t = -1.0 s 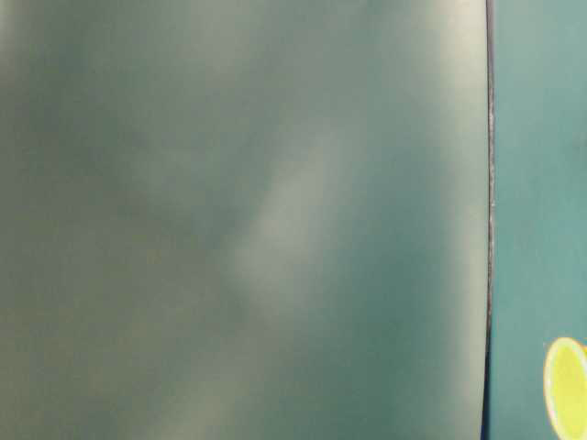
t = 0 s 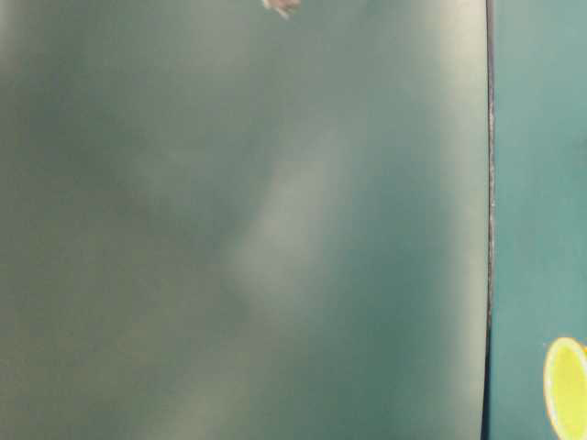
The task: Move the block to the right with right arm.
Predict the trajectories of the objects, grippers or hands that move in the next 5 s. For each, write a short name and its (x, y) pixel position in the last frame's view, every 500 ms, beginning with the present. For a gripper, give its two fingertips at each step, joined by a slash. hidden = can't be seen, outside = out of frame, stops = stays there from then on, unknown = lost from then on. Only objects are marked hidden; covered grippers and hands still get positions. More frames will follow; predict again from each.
orange block: hidden hidden hidden hidden hidden (545, 73) (485, 41) (426, 3) hidden hidden hidden
black robot gripper: (283, 14)/(295, 5) (376, 70)/(397, 56) (501, 107)/(532, 98) (585, 114)/(585, 96) (585, 102)/(585, 96) (557, 94)/(575, 92) (478, 58)/(504, 55) (416, 5)/(441, 1) outside outside outside

